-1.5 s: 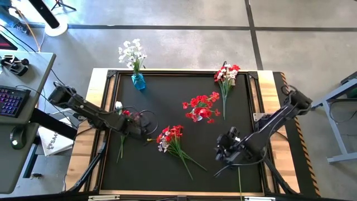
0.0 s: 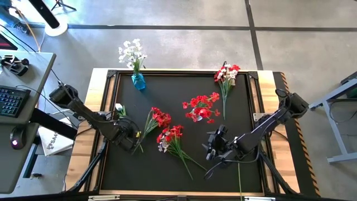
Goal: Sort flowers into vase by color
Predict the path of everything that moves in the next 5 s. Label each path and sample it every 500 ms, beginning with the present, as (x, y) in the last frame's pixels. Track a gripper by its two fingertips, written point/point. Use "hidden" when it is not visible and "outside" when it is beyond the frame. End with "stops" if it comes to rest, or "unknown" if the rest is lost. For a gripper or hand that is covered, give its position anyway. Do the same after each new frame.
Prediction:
white tulip: (125, 123) (131, 124) (137, 124) (141, 124) (141, 123) (142, 118) (147, 113) (146, 136) (158, 145) (170, 150) (173, 144)
left gripper: (135, 140)/(137, 138) (135, 139)/(140, 137) (136, 138)/(142, 135) (135, 137)/(143, 134) (134, 135)/(140, 133) (136, 128)/(138, 128) (147, 113)/(148, 115) (147, 135)/(147, 137) (160, 142)/(160, 144) (169, 147)/(168, 149) (171, 142)/(171, 145)
right gripper: (207, 133)/(201, 144) (207, 132)/(201, 144) (206, 132)/(200, 144) (206, 132)/(200, 143) (206, 132)/(200, 143) (205, 132)/(200, 144) (201, 133)/(196, 146) (186, 141)/(185, 156) (173, 137)/(175, 153) stops

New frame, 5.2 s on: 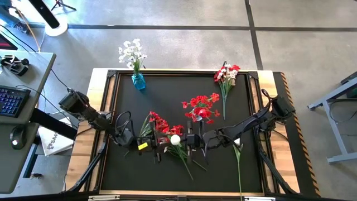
white tulip: (173, 141) (169, 137) (164, 133) (157, 123) (140, 92) (131, 71) (130, 65) (132, 63) (134, 63) (135, 65) (134, 67)
left gripper: (172, 141)/(172, 143) (166, 136)/(167, 138) (161, 132)/(161, 134) (153, 122)/(155, 124) (140, 94)/(141, 96) (132, 74)/(134, 76) (131, 69)/(133, 70) (133, 68)/(135, 69) (134, 68)/(136, 70) stops
right gripper: (173, 136)/(173, 150) (177, 132)/(176, 144) (181, 128)/(179, 137) (185, 125)/(182, 133) (185, 127)/(183, 134) (184, 128)/(182, 135) stops

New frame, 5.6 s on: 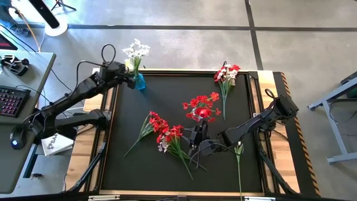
white tulip: (132, 69) (135, 70) (138, 70) stops
red flower bunch: (175, 143) (175, 143) (175, 143) (175, 143) (175, 143) (175, 143) (175, 143) (175, 142) (174, 142) (173, 142) (177, 152)
left gripper: (130, 69)/(138, 77) (136, 85)/(141, 94) (142, 102)/(145, 112) (147, 115)/(148, 128) (150, 120)/(151, 132) (153, 124)/(153, 136) (157, 131)/(155, 143) (158, 136)/(157, 147) stops
right gripper: (183, 129)/(181, 136) (184, 131)/(182, 138) (184, 134)/(183, 141) (185, 137)/(184, 144) (188, 141)/(186, 149) (191, 146)/(189, 154) (187, 152)/(182, 159) (185, 152)/(180, 158) (184, 152)/(180, 156) (183, 152)/(181, 155) (190, 155)/(187, 160)

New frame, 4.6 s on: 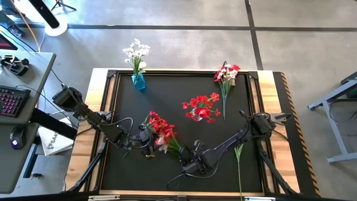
red flower bunch: (172, 142) (178, 152) (181, 154) (181, 154) (180, 153) (182, 150) (189, 148) (200, 152) (203, 150) (190, 142) (189, 146)
white flower bunch: (175, 149) (180, 157) stops
left gripper: (158, 136)/(157, 147) (158, 136)/(158, 147) (158, 136)/(158, 147) (158, 136)/(158, 147) (158, 136)/(158, 147) (158, 136)/(158, 147) (158, 136)/(158, 147) (160, 136)/(159, 148) (167, 139)/(165, 152) (175, 143)/(173, 157) (176, 144)/(174, 157)
right gripper: (182, 152)/(181, 155) (191, 156)/(188, 162) (190, 155)/(185, 163) (188, 154)/(184, 161) (188, 155)/(186, 158) (192, 154)/(191, 157) (201, 154)/(200, 157) (204, 153)/(203, 155) (199, 149)/(199, 151) (184, 148)/(184, 150) (182, 151)/(182, 153)

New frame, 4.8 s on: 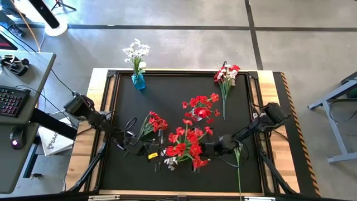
red flower bunch: (189, 145) (189, 149) (188, 153) (187, 157) (204, 145) (211, 128) (207, 113) (207, 108) (207, 101) (204, 95) (201, 100)
left gripper: (176, 143)/(175, 157) (175, 146)/(173, 157) (173, 148)/(172, 156) (172, 150)/(171, 156) (163, 145)/(163, 156) (157, 142)/(157, 155) stops
right gripper: (182, 150)/(182, 152) (182, 152)/(182, 154) (181, 154)/(181, 156) (181, 155)/(181, 157) (200, 147)/(200, 149) (206, 134)/(205, 136) (203, 121)/(202, 123) (204, 115)/(202, 117) (205, 108)/(203, 110) (204, 102)/(203, 104) (205, 104)/(204, 106)

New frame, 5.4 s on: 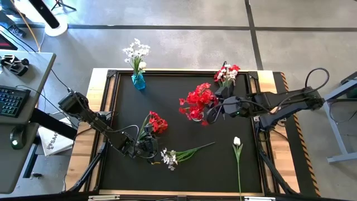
white flower bunch: (181, 156) (181, 156) (181, 156) (181, 156) (181, 156) (181, 156) (181, 156) (180, 156) (174, 155) (169, 155) (168, 157)
left gripper: (157, 142)/(156, 155) (157, 142)/(156, 155) (157, 141)/(156, 154) (155, 140)/(155, 152) (152, 141)/(152, 152) (149, 143)/(149, 152) (148, 144)/(148, 151) (149, 143)/(149, 150) (138, 145)/(138, 151) (138, 146)/(137, 154) (154, 145)/(154, 157)
right gripper: (207, 104)/(206, 107) (203, 101)/(202, 107) (206, 102)/(203, 110) (209, 121)/(206, 130) (202, 130)/(200, 140) (194, 140)/(193, 150) (189, 147)/(189, 156) (186, 151)/(187, 154) (182, 152)/(183, 155) (179, 153)/(180, 155) (177, 152)/(178, 155)

